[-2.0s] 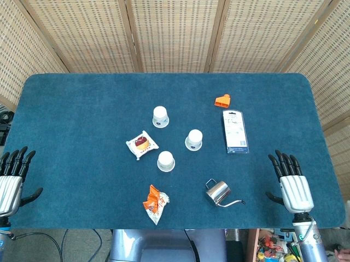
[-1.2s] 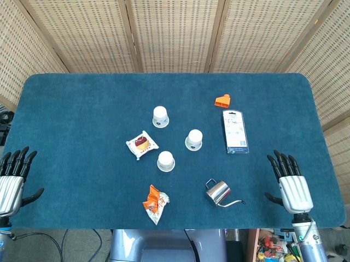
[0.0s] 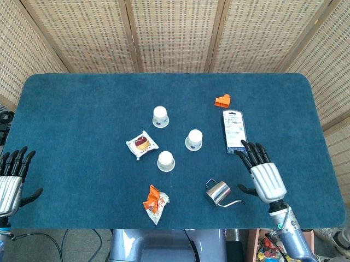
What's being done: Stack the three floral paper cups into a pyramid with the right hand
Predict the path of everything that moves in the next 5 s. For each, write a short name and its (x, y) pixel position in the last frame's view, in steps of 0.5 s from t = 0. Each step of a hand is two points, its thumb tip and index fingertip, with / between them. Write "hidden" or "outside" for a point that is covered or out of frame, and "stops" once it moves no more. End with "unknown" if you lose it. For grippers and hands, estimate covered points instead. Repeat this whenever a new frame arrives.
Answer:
white floral paper cup: (166, 162) (166, 162) (166, 162) (166, 162) (166, 162) (166, 162) (166, 163) (164, 163) (163, 152) (167, 144) (173, 140)
left robot hand: (42, 189)/(34, 152) (43, 189)/(36, 152) (43, 188)/(36, 151) (43, 188)/(36, 151) (44, 188)/(37, 151) (44, 188)/(38, 151) (45, 188)/(39, 151) (45, 188)/(39, 151) (44, 188)/(38, 151) (45, 188)/(38, 151) (46, 189)/(41, 152)
right robot hand: (238, 186)/(235, 151) (202, 180)/(191, 146) (172, 182)/(158, 150) (168, 178)/(154, 147) (169, 173)/(157, 146) (168, 172)/(159, 148) (168, 171)/(159, 149) (166, 171)/(157, 150) (165, 161)/(156, 139) (169, 152)/(160, 131) (175, 149)/(166, 127)

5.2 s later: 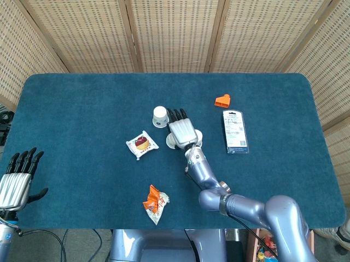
left robot hand: (47, 189)/(43, 152) (47, 189)/(43, 152) (47, 189)/(43, 152) (47, 189)/(43, 152) (47, 189)/(43, 152) (47, 188)/(43, 152) (48, 188)/(45, 152) (50, 188)/(47, 152) (51, 188)/(48, 152) stops
right robot hand: (177, 148)/(168, 127) (179, 149)/(171, 128) (181, 152)/(173, 128) (178, 151)/(165, 124) (170, 143)/(154, 116) (160, 138)/(145, 109) (156, 133)/(143, 105) (162, 129)/(150, 102) (166, 128)/(155, 103) (167, 129)/(157, 105) (166, 129)/(157, 107)

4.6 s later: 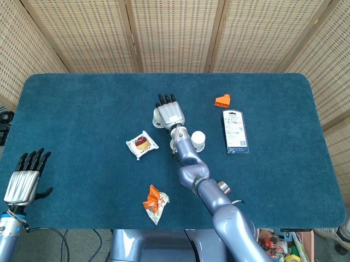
white floral paper cup: (161, 117) (162, 120) (162, 117) (161, 107) (170, 112) (188, 122) (195, 131) (193, 133) stops
left robot hand: (52, 188)/(50, 153) (52, 189)/(50, 153) (52, 189)/(50, 153) (54, 190)/(52, 154) (55, 192)/(53, 155) (57, 194)/(56, 157) (58, 195)/(58, 158) stops
right robot hand: (167, 129)/(157, 105) (166, 129)/(157, 107) (165, 126)/(157, 105) (166, 117)/(157, 95) (176, 123)/(167, 97) (195, 134)/(184, 106) (201, 142)/(193, 114) (199, 143)/(192, 117) (197, 143)/(189, 116) (197, 143)/(188, 115) (199, 141)/(189, 110)

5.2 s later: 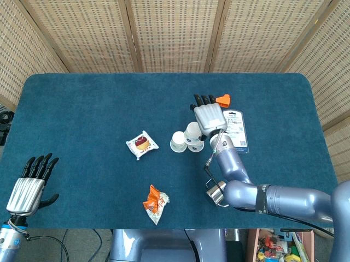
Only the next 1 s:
right robot hand: (201, 139)/(191, 107) (231, 140)/(222, 100) (260, 178)/(256, 141)

